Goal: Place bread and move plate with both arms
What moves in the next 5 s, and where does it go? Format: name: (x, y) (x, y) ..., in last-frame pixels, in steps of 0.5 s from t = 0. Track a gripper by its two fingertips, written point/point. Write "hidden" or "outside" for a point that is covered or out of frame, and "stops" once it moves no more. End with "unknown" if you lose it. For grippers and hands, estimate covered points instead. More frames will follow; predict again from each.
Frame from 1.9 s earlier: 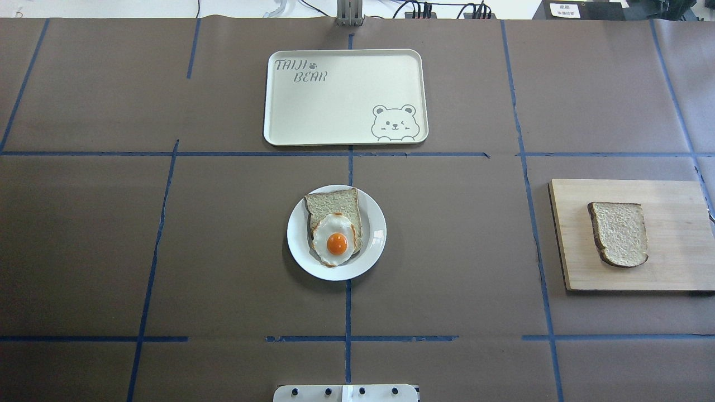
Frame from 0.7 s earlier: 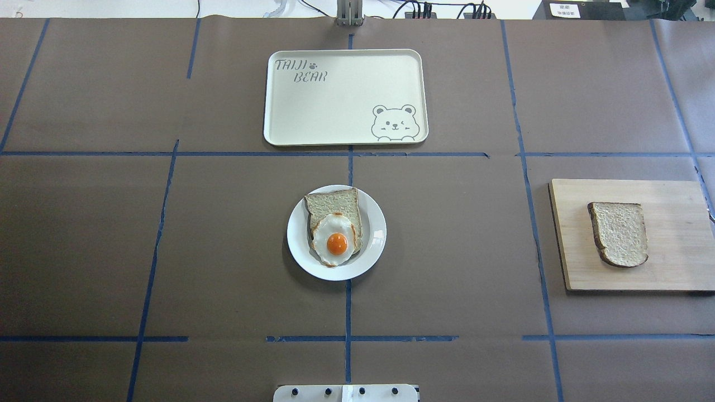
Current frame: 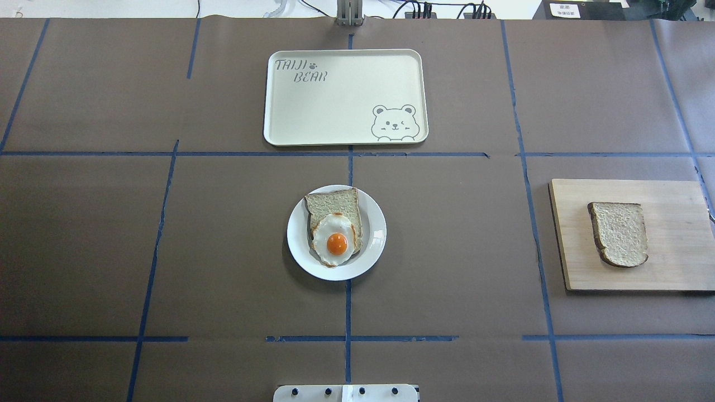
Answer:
robot's right gripper: outside outside outside (664, 200)/(704, 205) (636, 226)/(676, 228) (630, 232)/(669, 233) (631, 234)/(671, 236) (628, 235)/(667, 236) (623, 237)/(662, 237) (627, 238)/(653, 238) (631, 238)/(647, 238)

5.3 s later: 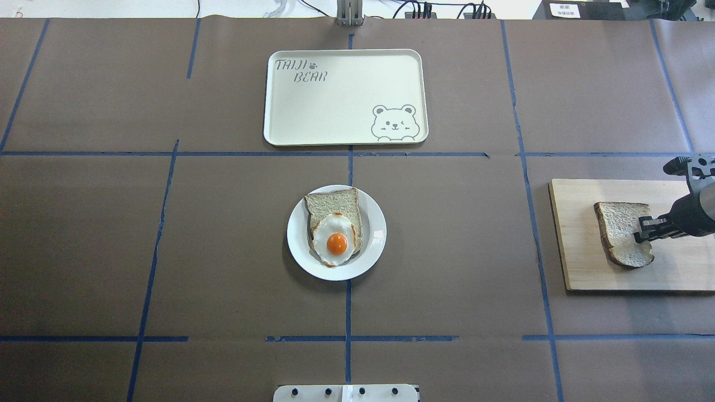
plain bread slice: (624, 233) (619, 229) (611, 218) (580, 195) (481, 168) (410, 190) (356, 211) (338, 219) (335, 222) (332, 227) (330, 228)
robot's right gripper: (636, 238)/(641, 238) (634, 235)/(638, 235) (636, 221)/(639, 221) (603, 191)/(606, 191) (495, 170)/(497, 171) (398, 196)/(401, 197) (369, 215)/(372, 215) (354, 221)/(357, 222) (350, 225)/(353, 225) (349, 230)/(353, 231) (345, 218)/(368, 221)

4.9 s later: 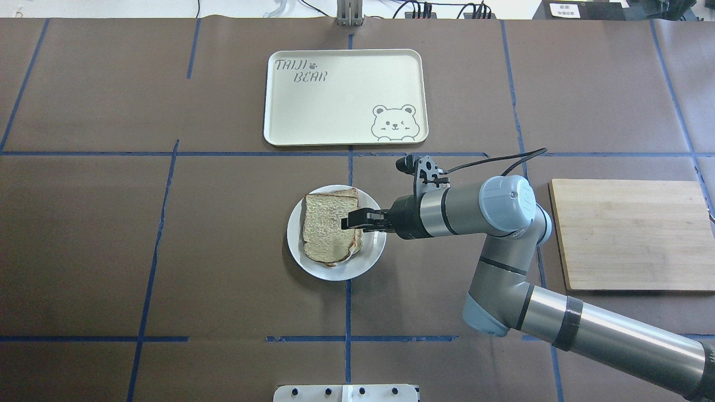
robot's left gripper: outside outside outside (7, 128)/(47, 117) (79, 140)/(111, 120) (177, 171)/(202, 149) (246, 203)/(262, 190) (275, 225)/(288, 215) (286, 232)/(299, 223) (293, 240)/(304, 233) (302, 246)/(312, 239)
robot's right gripper: (345, 225)/(360, 227) (370, 183)/(400, 191) (436, 124)/(467, 133) (502, 116)/(538, 116) (584, 126)/(627, 116) (676, 144)/outside (707, 157)/outside (711, 159)/outside outside outside outside

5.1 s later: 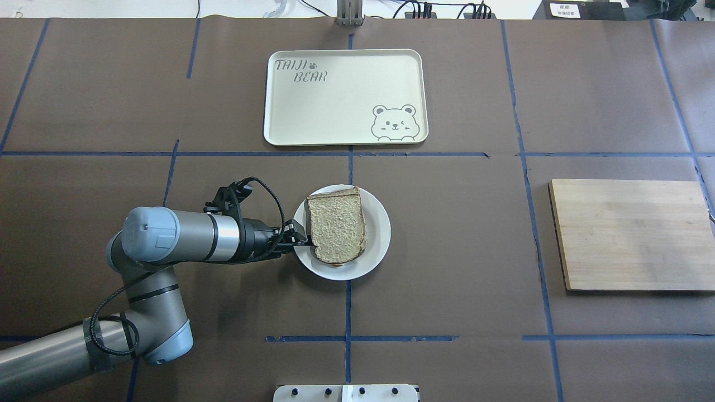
plain bread slice: (336, 229) (344, 223) (347, 200) (348, 160) (349, 116) (348, 83) (343, 82) stops
white round plate: (342, 232) (347, 228) (350, 205) (350, 166) (352, 122) (351, 89) (347, 88) stops
robot's left gripper: (304, 246)/(313, 241) (311, 244)/(314, 242) (319, 218)/(320, 217) (331, 177)/(332, 176) (342, 132)/(343, 131) (334, 113)/(335, 111) (331, 112)/(332, 109) (307, 122)/(318, 90) (254, 115)/(275, 84) (159, 103)/(197, 86) (23, 105)/(72, 108)

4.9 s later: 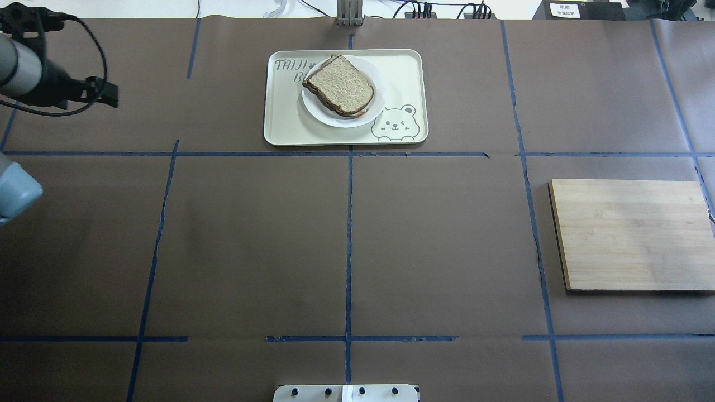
robot's left gripper: (64, 105)/(111, 103) outside outside outside outside outside stops

